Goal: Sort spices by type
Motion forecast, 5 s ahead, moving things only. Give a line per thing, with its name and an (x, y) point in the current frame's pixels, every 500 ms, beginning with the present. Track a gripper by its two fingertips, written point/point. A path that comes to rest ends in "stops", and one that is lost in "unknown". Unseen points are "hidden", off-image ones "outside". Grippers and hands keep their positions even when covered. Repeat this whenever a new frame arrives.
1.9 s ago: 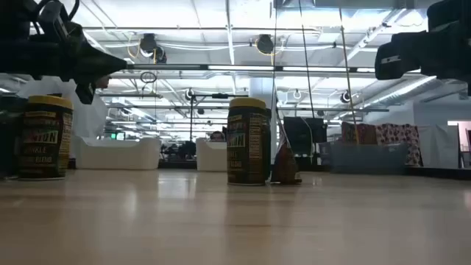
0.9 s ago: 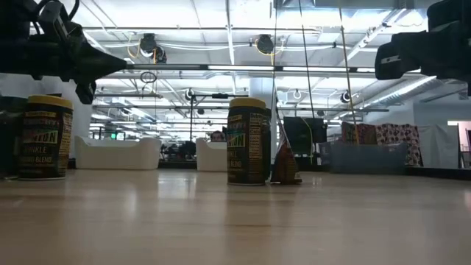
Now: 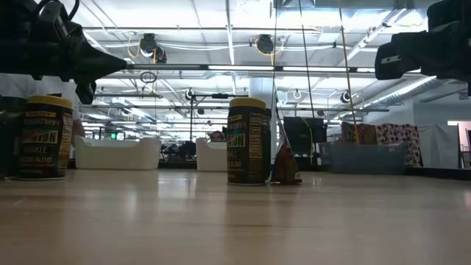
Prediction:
robot's left gripper: (127, 66)/(127, 65) (127, 66)/(127, 65) (127, 66)/(127, 65) (129, 57)/(129, 56) (116, 9)/(115, 8) outside outside outside (181, 9)/(181, 8) (181, 10)/(181, 9) (180, 13)/(180, 8)
robot's right gripper: (396, 38)/(396, 38) (396, 37)/(396, 37) (375, 2)/(375, 2) outside outside outside outside outside outside/(256, 3) (283, 60)/(269, 65) (286, 93)/(268, 95)

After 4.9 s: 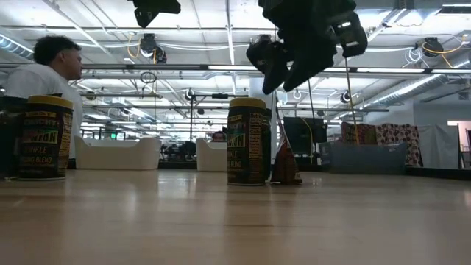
brown spice pouch: (284, 150) (285, 149) (289, 146) (290, 145) (296, 143) (313, 141) (316, 141) (316, 141) (315, 143) (314, 133) (316, 80)
robot's right gripper: (285, 90)/(268, 93) (296, 107)/(277, 106) (300, 126)/(281, 126) (294, 132)/(283, 132) (297, 128)/(297, 128) (308, 95)/(308, 95) (315, 105)/(306, 108) (324, 127)/(304, 132) (326, 162)/(309, 165) (324, 161)/(322, 162) (318, 93)/(317, 94)

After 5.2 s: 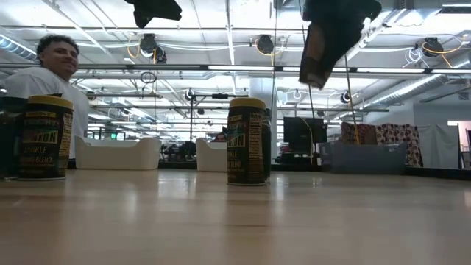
brown spice pouch: (318, 52) (326, 62) (336, 92) (340, 110) (347, 119) (354, 124) (362, 137) (364, 144) (366, 152) stops
robot's right gripper: (319, 72)/(318, 72) (326, 79)/(327, 80) (337, 106)/(338, 106) (342, 125)/(344, 125) (341, 125)/(342, 125) (358, 133)/(359, 133) (365, 147)/(367, 147) (365, 153)/(368, 153) (360, 155)/(372, 152) (356, 140)/(369, 138) (342, 104)/(354, 104)

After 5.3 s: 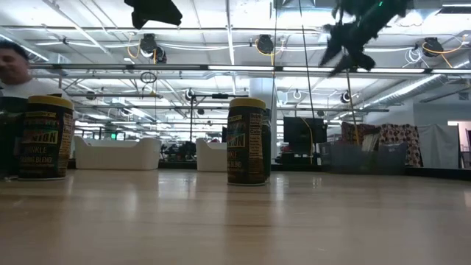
robot's left gripper: (181, 24)/(182, 19) (189, 18)/(190, 14) (197, 33)/(198, 28) (199, 31)/(201, 27) (201, 29)/(202, 25) (204, 23)/(206, 19) stops
robot's right gripper: (317, 65)/(325, 73) outside outside outside outside outside outside outside outside outside (410, 19)/(410, 22)

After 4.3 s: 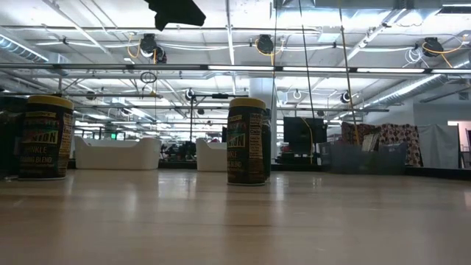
brown spice pouch: hidden hidden (370, 34) (346, 81) (345, 123) (349, 133) (353, 142) (355, 145) (355, 150) stops
robot's right gripper: outside outside (358, 55)/(359, 56) (341, 99)/(344, 99) (346, 138)/(348, 137) (348, 149)/(351, 149) (353, 153)/(356, 153) (351, 153)/(356, 153) (349, 153)/(356, 153) (348, 148)/(354, 147) (346, 130)/(352, 129)

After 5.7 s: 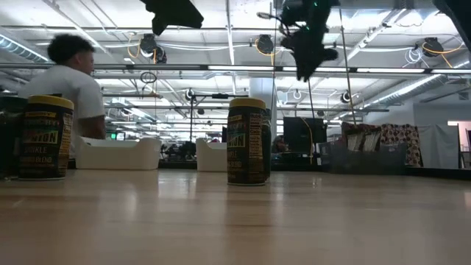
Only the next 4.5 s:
robot's left gripper: (202, 26)/(203, 21) (158, 30)/(160, 21) (94, 18)/(95, 7) (21, 37)/(12, 29) (52, 67)/(43, 65) (46, 84)/(37, 81) (51, 84)/(43, 81) (51, 89)/(42, 86) (54, 103)/(35, 98) (54, 110)/(31, 104)
robot's right gripper: (298, 80)/(303, 81) (277, 61)/(280, 63) (252, 26)/(253, 31) outside outside outside outside/(250, 2) outside/(249, 2) outside/(253, 5) outside/(253, 5)

